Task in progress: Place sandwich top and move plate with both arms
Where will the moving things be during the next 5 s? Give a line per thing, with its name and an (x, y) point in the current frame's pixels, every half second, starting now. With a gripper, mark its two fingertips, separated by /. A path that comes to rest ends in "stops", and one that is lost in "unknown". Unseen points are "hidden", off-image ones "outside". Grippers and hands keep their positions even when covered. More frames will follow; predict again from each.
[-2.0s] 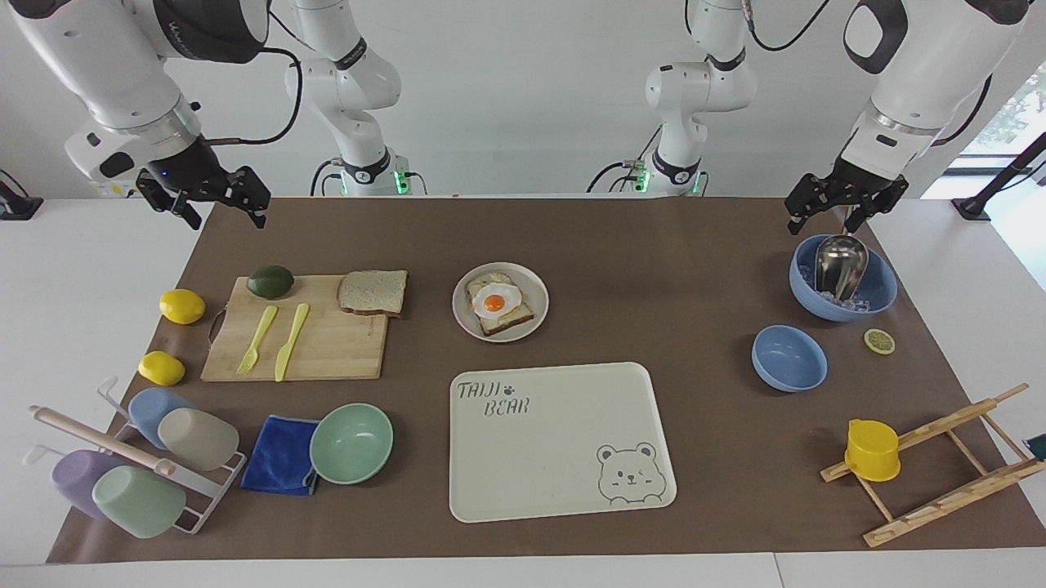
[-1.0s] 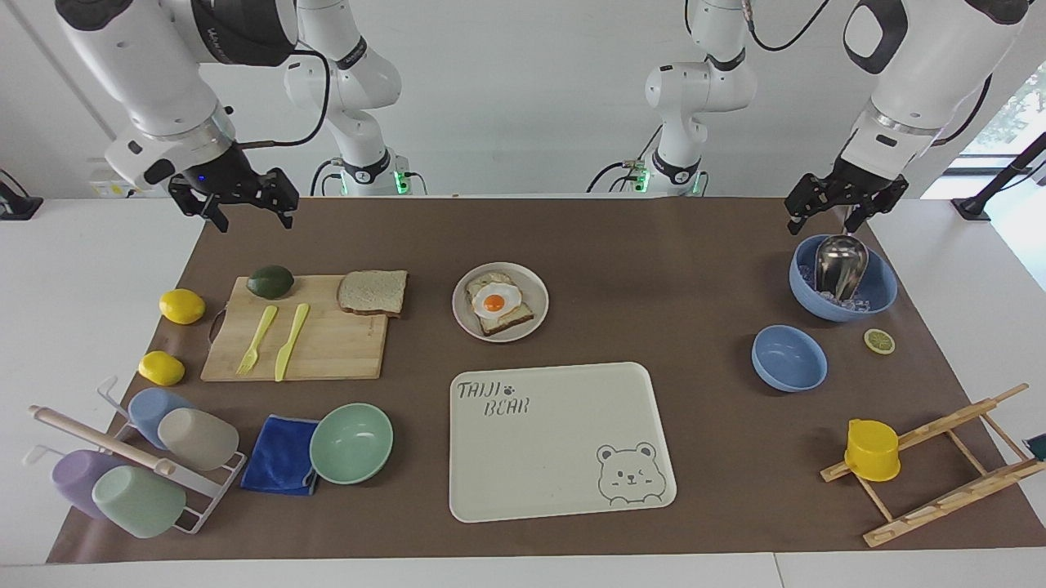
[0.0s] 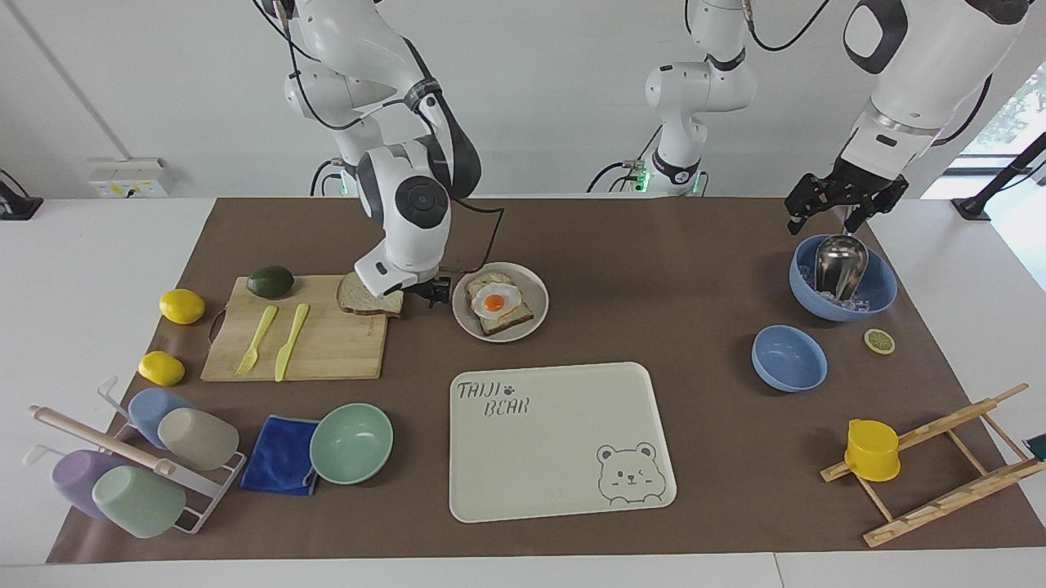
plain bread slice: (373, 292) (373, 292) (373, 292) (373, 292) (373, 292) (372, 292) (368, 292) (390, 292) (454, 291) (474, 296) (482, 302)
robot's right gripper: (384, 295)/(429, 304) (380, 289)/(423, 299) (386, 291)/(421, 298) (398, 285)/(430, 291) (385, 287)/(418, 294) (380, 288)/(411, 294) (382, 288)/(393, 290) (388, 280)/(393, 281) (458, 275)/(462, 275) (482, 285)/(487, 286) (497, 290)/(501, 291)

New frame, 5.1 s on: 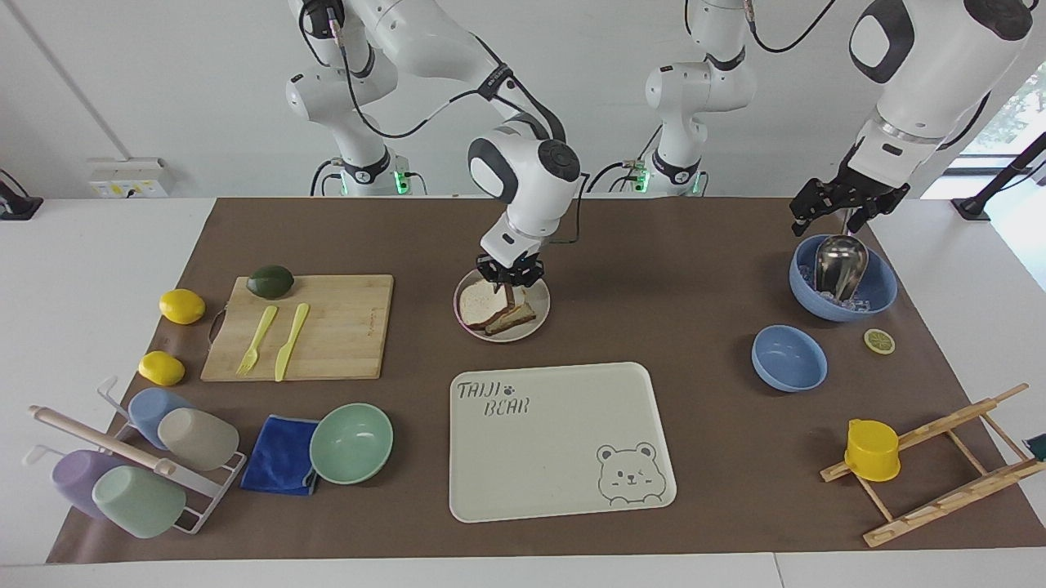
robot's left gripper: (801, 231)/(852, 227) (797, 229)/(848, 225) (793, 235)/(842, 231) (745, 260)/(792, 255) (661, 283)/(705, 283) (584, 294)/(626, 297) (551, 296)/(590, 300) (541, 301)/(579, 303) (540, 301)/(567, 302) (535, 304)/(556, 304) (542, 305)/(547, 305)
robot's right gripper: (496, 291)/(501, 291) (484, 289)/(518, 292) (476, 276)/(522, 281) (366, 263)/(416, 273) (276, 225)/(328, 234) (256, 226)/(308, 233) (255, 231)/(306, 238) (247, 230)/(299, 238) (215, 219)/(269, 225) stops

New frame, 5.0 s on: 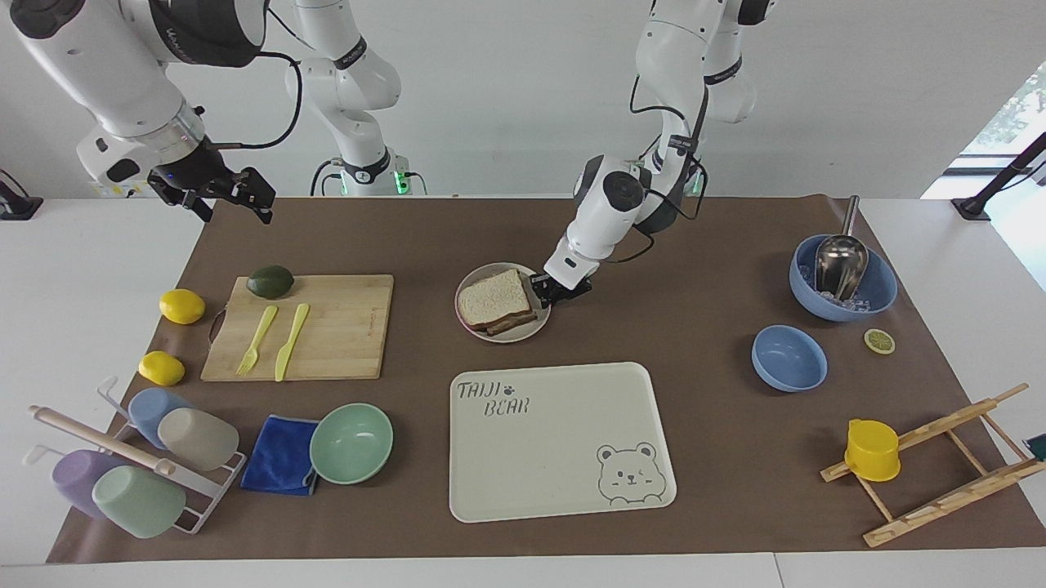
plain bread slice: (494, 299) (492, 302) (498, 318) (515, 335) (539, 374) (547, 415) stops
round white plate: (502, 302) (500, 305) (508, 318) (524, 333) (545, 372) (552, 413) stops
bread slice with fried egg: (500, 305) (500, 308) (507, 323) (522, 339) (542, 377) (549, 416) stops
robot's left gripper: (542, 305)/(547, 305) (542, 304)/(544, 304) (550, 311)/(552, 311) (566, 319)/(568, 319) (595, 354)/(597, 353) (599, 400)/(601, 400) (591, 402)/(594, 402) (591, 401)/(594, 401) (588, 400)/(622, 397) (668, 371)/(706, 367) (746, 280)/(794, 276)

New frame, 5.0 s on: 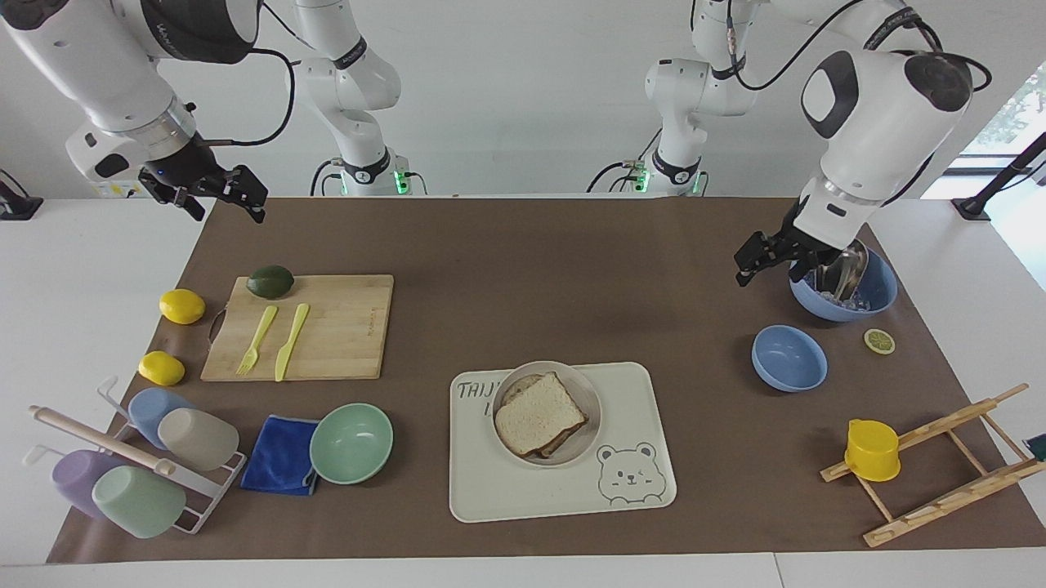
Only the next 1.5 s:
robot's left gripper: (744, 282)/(793, 278) (774, 222)/(827, 220) (778, 231)/(831, 230) (780, 232)/(834, 232)

